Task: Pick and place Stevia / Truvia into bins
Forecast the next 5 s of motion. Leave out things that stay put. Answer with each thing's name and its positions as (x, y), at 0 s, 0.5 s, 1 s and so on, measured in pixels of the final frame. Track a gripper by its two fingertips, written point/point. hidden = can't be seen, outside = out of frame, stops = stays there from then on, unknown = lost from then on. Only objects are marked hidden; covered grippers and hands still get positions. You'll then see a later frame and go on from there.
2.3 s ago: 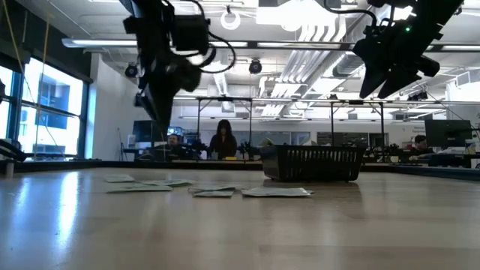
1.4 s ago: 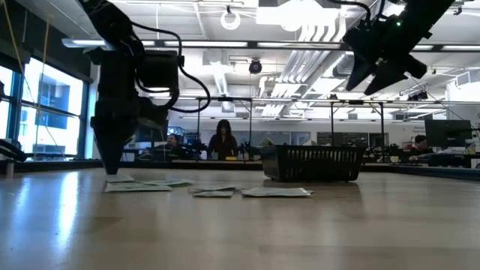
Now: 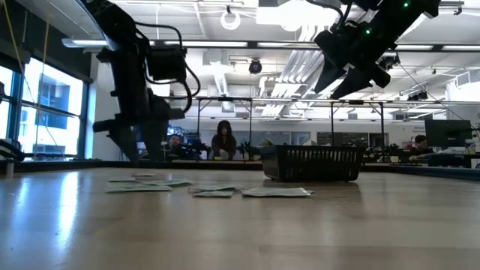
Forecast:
small green sweetener packet: (144, 175) (145, 175) (222, 125) (285, 136) hidden hidden hidden hidden hidden hidden hidden
small green sweetener packet: (121, 179) (121, 179) (121, 179) (121, 179) (121, 179) (121, 179) (121, 179) (136, 170) (155, 158) (273, 114) (305, 137)
robot's left gripper: (138, 165)/(157, 163) (138, 182)/(151, 183) (225, 122)/(226, 121) (306, 112)/(308, 110) (279, 106)/(285, 104) (160, 146)/(165, 146) (119, 165)/(145, 167) (114, 186)/(129, 190) (164, 164)/(164, 164) (290, 95)/(290, 95) (302, 153)/(303, 153)
robot's right gripper: (315, 93)/(330, 100) (316, 95)/(331, 102) (319, 87)/(335, 94) (350, 60)/(364, 69) (351, 69)/(365, 77) (348, 84)/(362, 88) (339, 102)/(353, 102) (329, 104)/(342, 105) (331, 105)/(343, 105) (343, 63)/(355, 67) (358, 70)/(371, 76)

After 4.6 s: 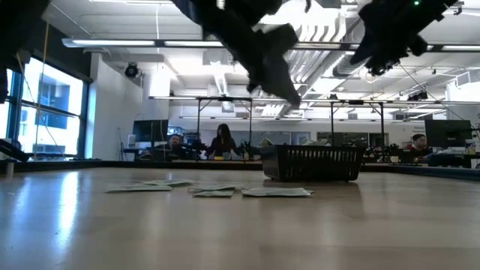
small green sweetener packet: (289, 108) (308, 141) (322, 143) stops
green and white sweetener packet: (139, 188) (139, 188) (139, 188) (139, 188) (139, 188) (139, 188) (140, 188) (140, 188) (128, 185) (38, 186) (38, 186)
robot's left gripper: (297, 104)/(298, 104) (303, 151)/(304, 151) (310, 98)/(312, 97) (284, 119)/(287, 118) (194, 155)/(191, 154) (138, 149)/(131, 142) (123, 186)/(118, 184) (122, 208)/(120, 208) (103, 212)/(102, 212) (73, 158)/(73, 158) (193, 98)/(193, 98)
robot's right gripper: (348, 63)/(361, 68) (358, 70)/(371, 76) (357, 74)/(370, 79) (352, 83)/(366, 88) (331, 87)/(345, 93) (323, 92)/(335, 97) (322, 92)/(333, 95) (322, 93)/(334, 96) (317, 81)/(332, 91) (313, 52)/(328, 68) (376, 78)/(394, 93)

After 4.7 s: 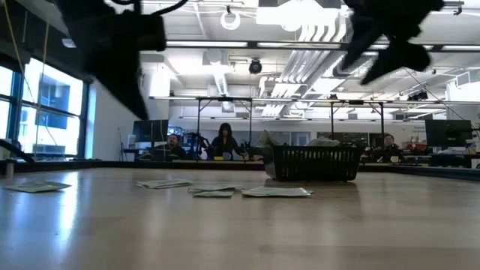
green and white sweetener packet: (38, 186) (38, 186) (38, 186) (58, 185) (196, 117) (293, 120) hidden hidden hidden hidden hidden
green and white sweetener packet: (167, 182) (167, 182) (167, 182) (167, 182) (167, 182) (167, 182) (167, 182) (169, 180) (176, 174) (183, 168) (186, 168)
green and white sweetener packet: (161, 184) (161, 184) (161, 184) (161, 184) (161, 184) (161, 184) (161, 184) (164, 182) (171, 176) (179, 170) (178, 170)
robot's left gripper: (143, 121)/(143, 121) (129, 118)/(123, 114) (58, 160)/(4, 155) (56, 202)/(39, 204) (192, 131)/(192, 131) (296, 119)/(296, 119) (283, 140)/(285, 143) (205, 130)/(203, 125) (164, 179)/(165, 177) (177, 196)/(178, 197) (238, 106)/(239, 105)
robot's right gripper: (338, 65)/(354, 81) (383, 80)/(401, 95) (372, 99)/(389, 107) (373, 103)/(390, 110) (362, 92)/(380, 102) (377, 80)/(393, 87) (378, 79)/(394, 86) (374, 78)/(389, 84) stops

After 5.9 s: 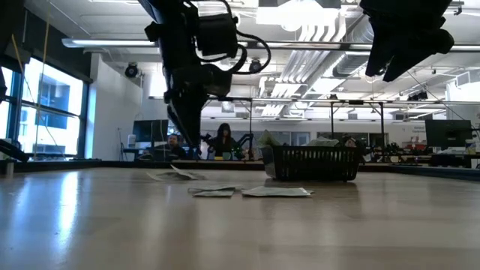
green and white sweetener packet: (187, 173) (228, 156) (268, 138) (300, 124) hidden hidden hidden hidden hidden hidden hidden
green and white sweetener packet: (168, 176) (171, 177) (173, 177) (175, 178) (175, 178) (184, 177) (240, 133) hidden hidden hidden hidden
robot's left gripper: (192, 149)/(194, 146) (197, 184)/(198, 186) (246, 128)/(246, 128) (299, 131)/(302, 131) (212, 118)/(211, 114) (186, 181)/(186, 183) (241, 141)/(242, 141) (299, 128)/(300, 128) (242, 95)/(241, 84) (222, 145)/(218, 138) (210, 163)/(227, 156)
robot's right gripper: (371, 76)/(386, 83) (372, 77)/(386, 84) (374, 78)/(388, 84) (378, 80)/(392, 86) (376, 84)/(390, 88) (372, 95)/(386, 97) (343, 66)/(359, 74) (348, 46)/(363, 56) (353, 51)/(368, 59) (356, 58)/(371, 64) (403, 82)/(407, 79)

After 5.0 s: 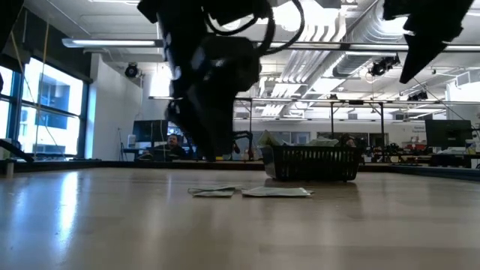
green and white sweetener packet: (214, 193) (212, 193) (225, 162) (268, 117) (306, 125) (321, 141) (321, 141) (321, 141) (322, 141) stops
green and white sweetener packet: (215, 187) (214, 187) (212, 187) (211, 186) (211, 186) (211, 186) (211, 186) (211, 185) (230, 164) (258, 149) (248, 183)
robot's left gripper: (210, 163)/(227, 156) (214, 189)/(233, 186) (225, 189)/(225, 190) (279, 98)/(279, 98) (298, 146)/(299, 145) (292, 114)/(299, 110) (225, 133)/(237, 129) (201, 188)/(225, 184) (222, 180)/(223, 180) (296, 79)/(296, 79) (257, 129)/(262, 126)
robot's right gripper: (403, 82)/(407, 79) (406, 85)/(411, 85) (402, 84)/(409, 85) (405, 85)/(413, 88) (402, 83)/(411, 87) (403, 84)/(413, 88) (403, 84)/(412, 87) (402, 84)/(410, 86) (405, 85)/(412, 87) (407, 86)/(414, 88) (412, 89)/(420, 90)

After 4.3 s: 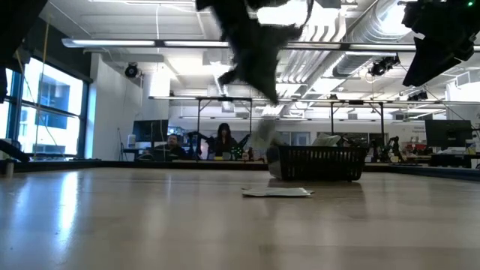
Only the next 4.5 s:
green and white sweetener packet: (262, 135) (252, 169) (248, 183) (231, 179) (205, 172) hidden hidden hidden hidden hidden
pale sweetener packet: (276, 192) (276, 192) (276, 192) (276, 192) (276, 192) (276, 192) (276, 192) (273, 192) (272, 171) (279, 140)
robot's left gripper: (274, 106)/(274, 106) (265, 122)/(269, 120) (254, 162)/(247, 166) (226, 195)/(223, 197) (274, 112)/(275, 112) (315, 120)/(326, 117) (275, 107)/(278, 96) (273, 181)/(278, 181) (265, 207)/(266, 208) (302, 93)/(302, 93)
robot's right gripper: (406, 86)/(414, 87) (411, 88)/(419, 90) (412, 88)/(419, 90) (413, 89)/(420, 90) (411, 88)/(418, 88) (414, 91)/(422, 92) (407, 88)/(416, 88) (410, 90)/(416, 89) stops

